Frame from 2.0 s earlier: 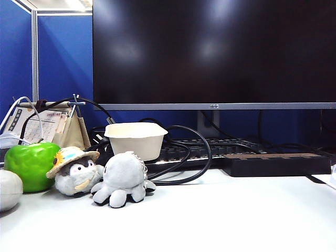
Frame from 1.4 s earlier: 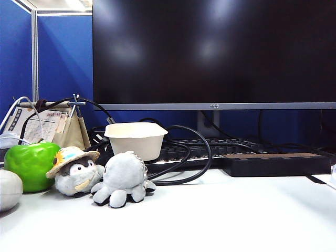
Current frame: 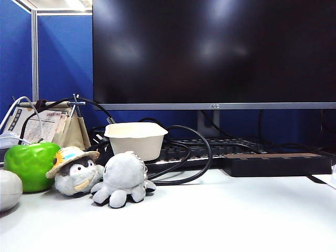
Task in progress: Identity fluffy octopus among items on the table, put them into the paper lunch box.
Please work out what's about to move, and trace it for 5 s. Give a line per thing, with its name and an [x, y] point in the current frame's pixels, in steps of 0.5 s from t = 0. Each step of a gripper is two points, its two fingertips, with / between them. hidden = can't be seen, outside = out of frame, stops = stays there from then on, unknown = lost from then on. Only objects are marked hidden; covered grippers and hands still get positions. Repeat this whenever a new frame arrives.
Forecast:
robot's right gripper: outside [219, 83]/[220, 84] [182, 136]/[190, 139] [163, 105]/[170, 109] [162, 103]/[168, 106] [155, 100]/[167, 107] [119, 123]/[163, 153] [91, 112]/[137, 146] [98, 143]/[145, 166] [96, 138]/[141, 151] [99, 161]/[148, 170]

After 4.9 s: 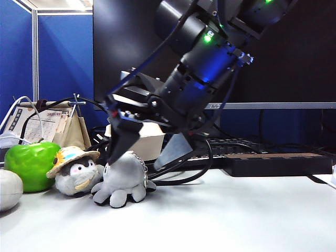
grey plush octopus: [123, 179] [122, 179] [121, 180] [120, 180] [118, 181] [119, 181] [121, 181] [124, 183] [132, 142] [137, 101] [143, 96]
robot's right gripper: [106, 161]/[154, 169] [91, 174]/[141, 182] [89, 172]/[136, 180] [90, 174]/[137, 182] [95, 176]/[134, 182] [103, 177]/[133, 181] [105, 177]/[134, 181] [108, 182]/[138, 186] [118, 140]/[146, 147] [110, 80]/[135, 91] [133, 96]/[157, 104]

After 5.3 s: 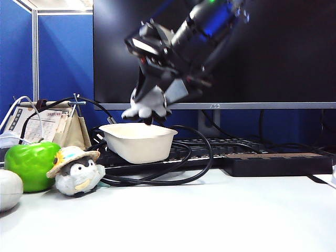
grey plush octopus: [148, 104] [147, 107] [143, 115] [142, 128] [146, 134] [147, 146] [150, 149] stops
robot's right gripper: [135, 100]/[158, 108] [133, 92]/[154, 100] [131, 114]/[151, 121] [129, 126]/[150, 132] [134, 124]/[155, 130] [132, 122]/[157, 130] [133, 106]/[155, 114] [149, 34]/[164, 44] [160, 45]/[176, 55] [156, 103]/[174, 110] [154, 124]/[170, 128]

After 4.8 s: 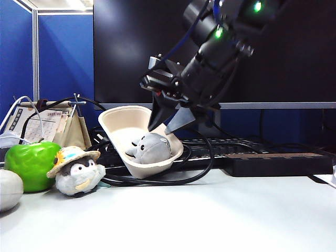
robot's right gripper: [150, 129]/[166, 133] [156, 111]/[171, 116] [155, 109]/[169, 114] [166, 89]/[167, 90] [200, 38]/[201, 39] outside outside outside [315, 50]/[317, 50] [329, 94]/[330, 94] [330, 99]/[332, 99]

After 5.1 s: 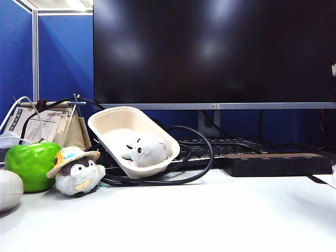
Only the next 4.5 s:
robot's right gripper: [331, 100]/[332, 100] [331, 103]/[333, 103] [335, 90]/outside outside outside outside outside outside stops

